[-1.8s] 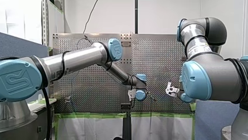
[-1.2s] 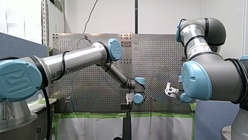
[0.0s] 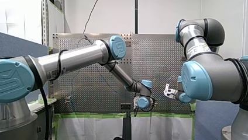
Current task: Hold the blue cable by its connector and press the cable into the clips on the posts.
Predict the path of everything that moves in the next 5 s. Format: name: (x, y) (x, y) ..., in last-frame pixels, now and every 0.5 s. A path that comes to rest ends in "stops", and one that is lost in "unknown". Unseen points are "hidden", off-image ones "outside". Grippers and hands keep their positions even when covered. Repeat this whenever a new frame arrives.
robot's left gripper: (153, 102) (155, 100) (155, 101) (153, 102) (153, 102) (152, 103) (151, 97) (151, 94) (149, 104) (153, 101) (158, 96)
robot's right gripper: (171, 92) (171, 93) (171, 93) (171, 93) (171, 94) (173, 99) (174, 104) (173, 104) stops

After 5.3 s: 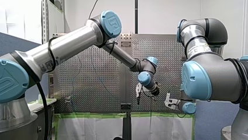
robot's left gripper: (157, 92) (152, 86) (149, 89) (149, 96) (148, 100) (146, 107) (145, 108) (144, 105) (146, 103) (145, 106) (147, 111)

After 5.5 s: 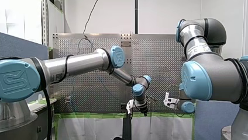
robot's left gripper: (145, 112) (143, 118) (144, 116) (142, 115) (142, 106) (144, 100) (146, 100) (148, 101) (147, 99) stops
robot's right gripper: (171, 102) (171, 102) (171, 102) (171, 102) (172, 101) (175, 97) (176, 96) stops

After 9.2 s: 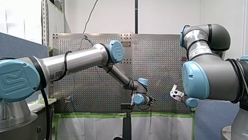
robot's left gripper: (150, 101) (152, 102) (152, 101) (153, 101) (154, 99) (154, 101) (154, 101) (152, 101) (150, 92) (147, 85) (146, 81)

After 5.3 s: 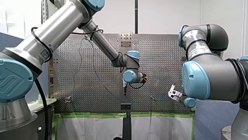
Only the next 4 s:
robot's left gripper: (144, 78) (141, 74) (137, 68) (133, 62) (130, 69) stops
robot's right gripper: (173, 94) (174, 94) (175, 93) (175, 89) (175, 82) stops

